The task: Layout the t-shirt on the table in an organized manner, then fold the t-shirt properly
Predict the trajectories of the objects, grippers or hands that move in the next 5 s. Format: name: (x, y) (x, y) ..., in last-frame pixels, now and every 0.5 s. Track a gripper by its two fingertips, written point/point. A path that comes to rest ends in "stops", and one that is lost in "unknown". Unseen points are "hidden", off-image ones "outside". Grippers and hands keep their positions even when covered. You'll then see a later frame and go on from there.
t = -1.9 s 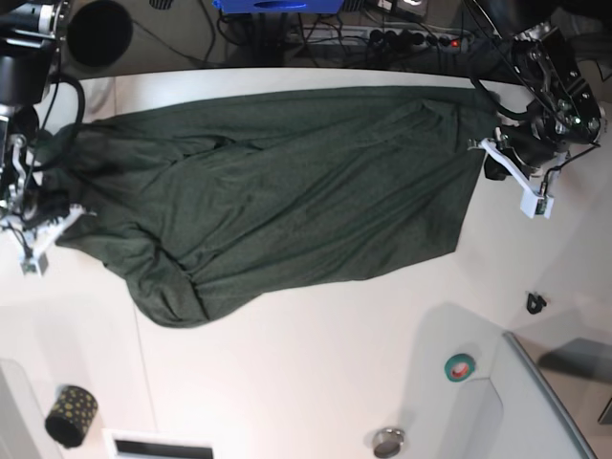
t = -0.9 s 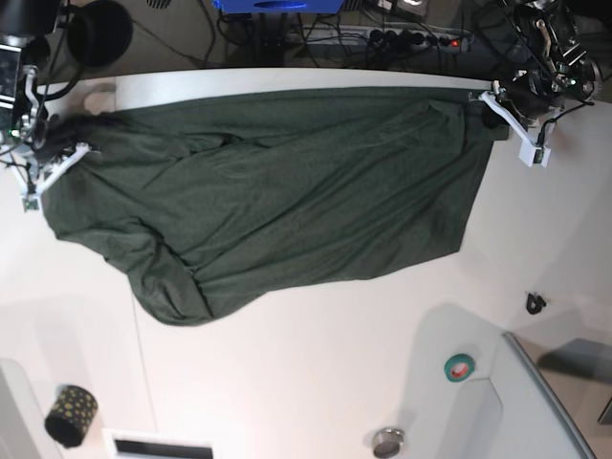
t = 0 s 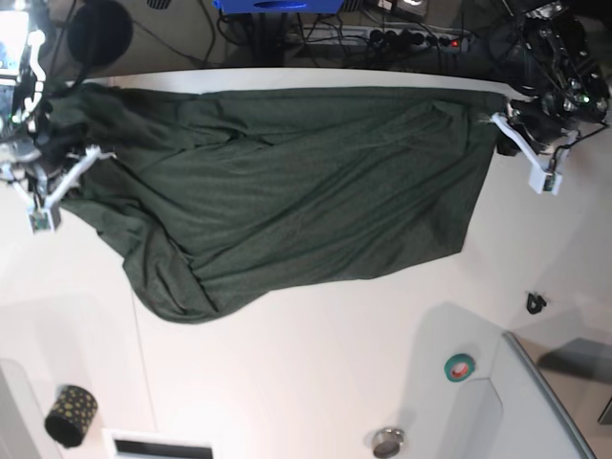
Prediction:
robot's left gripper: (499, 146)/(499, 146) (466, 122)/(466, 122) (487, 133)/(487, 133) (489, 141)/(489, 141) (489, 139)/(489, 139) (483, 127)/(483, 127) (483, 127)/(483, 127) (502, 125)/(502, 125) stops
robot's right gripper: (88, 196)/(82, 196) (161, 205)/(131, 219) (177, 205)/(148, 221) (179, 211)/(150, 229) (164, 222)/(164, 222) (132, 256)/(131, 256) (103, 271)/(91, 275) (200, 302)/(162, 327) (235, 309)/(199, 326) (216, 308)/(215, 308) (199, 341)/(198, 341)

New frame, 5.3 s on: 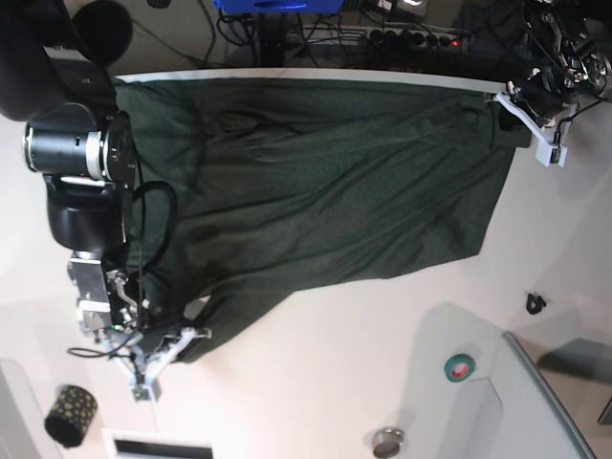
robot's left gripper: (502, 124)/(502, 124) (502, 125)/(502, 125) (502, 124)/(502, 124) (501, 125)/(501, 125) (502, 125)/(502, 125) (502, 125)/(502, 125) (511, 176)/(511, 176) (470, 182)/(470, 182) (469, 178)/(469, 178) (468, 176)/(468, 176) (467, 169)/(467, 169)
robot's right gripper: (179, 360)/(178, 360) (171, 347)/(137, 348) (234, 311)/(201, 326) (264, 325)/(230, 340) (248, 319)/(214, 332) (217, 324)/(185, 329) (145, 352)/(108, 353) (163, 344)/(126, 347) (157, 322)/(140, 324) (120, 340)/(119, 340) (86, 339)/(85, 339)

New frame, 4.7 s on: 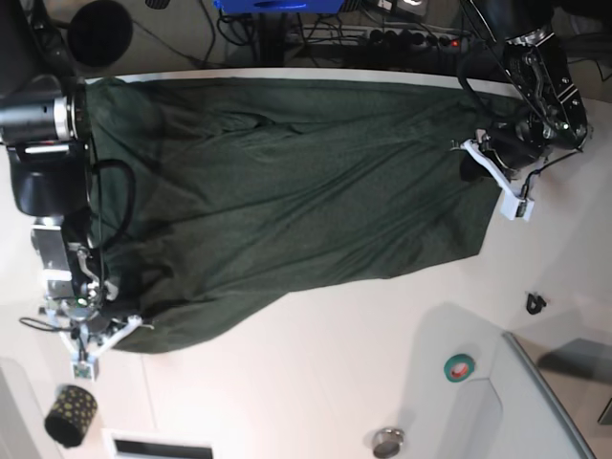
robot's left gripper: (463, 173)/(463, 173) (460, 160)/(460, 160) (456, 159)/(456, 159) (457, 159)/(457, 159) (457, 158)/(457, 158) (457, 158)/(457, 158) (457, 158)/(457, 158) (468, 173)/(468, 173) (467, 172)/(467, 172) (469, 172)/(469, 172) (445, 244)/(445, 244)
robot's right gripper: (113, 345)/(112, 345) (82, 317)/(81, 317) (104, 335)/(75, 329) (160, 313)/(133, 314) (190, 302)/(163, 304) (176, 299)/(174, 300) (168, 354)/(166, 354) (143, 418)/(141, 418) (142, 437)/(141, 437) (148, 387)/(147, 387) (149, 375)/(147, 375)

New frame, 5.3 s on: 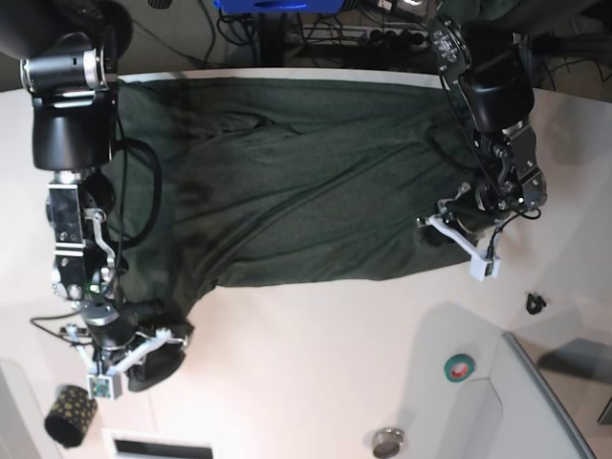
dark green t-shirt: (261, 196) (266, 192) (270, 189) (273, 186) (273, 186) (273, 186) (270, 187) stops
robot's left gripper: (430, 239)/(430, 239) (449, 247)/(449, 247) (476, 243)/(476, 243) (473, 226)/(473, 226) (468, 208)/(468, 208) (468, 200)/(468, 200) (465, 196)/(465, 196) (468, 194)/(468, 194) (491, 245)/(491, 245) (505, 242)/(467, 258) (485, 246)/(448, 260)
robot's right gripper: (148, 381)/(146, 381) (159, 363)/(158, 363) (214, 308)/(212, 309) (253, 214)/(243, 218) (162, 269)/(136, 270) (125, 257)/(124, 257) (94, 249)/(93, 249) (80, 242)/(79, 242) (120, 248)/(119, 248) (119, 232)/(118, 232) (119, 229)/(118, 229)

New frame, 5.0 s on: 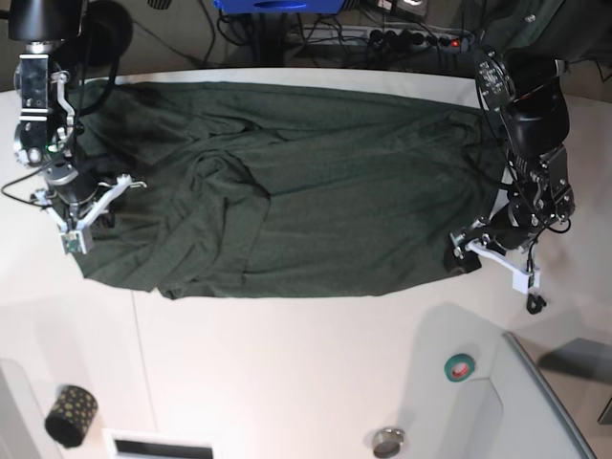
dark green t-shirt: (268, 189) (268, 189) (264, 188) (260, 186) (251, 184) (249, 182) (249, 182) (249, 182) (249, 182) (252, 183) (259, 184)
robot's left gripper: (485, 246)/(448, 260) (471, 238)/(470, 238) (492, 237)/(491, 237) (448, 172)/(447, 171) (400, 159)/(398, 159) (390, 128)/(389, 127) (436, 173)/(404, 156) (452, 197)/(430, 193) (425, 196)/(405, 191) (421, 203)/(418, 203) (450, 219)/(448, 218)

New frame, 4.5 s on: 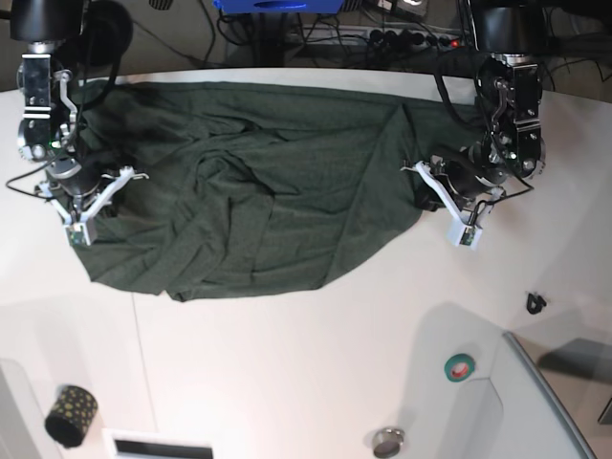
dark green t-shirt: (251, 183) (259, 184) (266, 185) (263, 183) stops
robot's left gripper: (420, 202)/(418, 201) (444, 214)/(442, 214) (472, 251)/(470, 251) (430, 203)/(428, 201) (444, 212)/(428, 200) (463, 206)/(447, 200) (455, 193)/(439, 189) (445, 197)/(443, 196) (441, 197)/(441, 197) (447, 214)/(441, 212) (452, 197)/(437, 193)

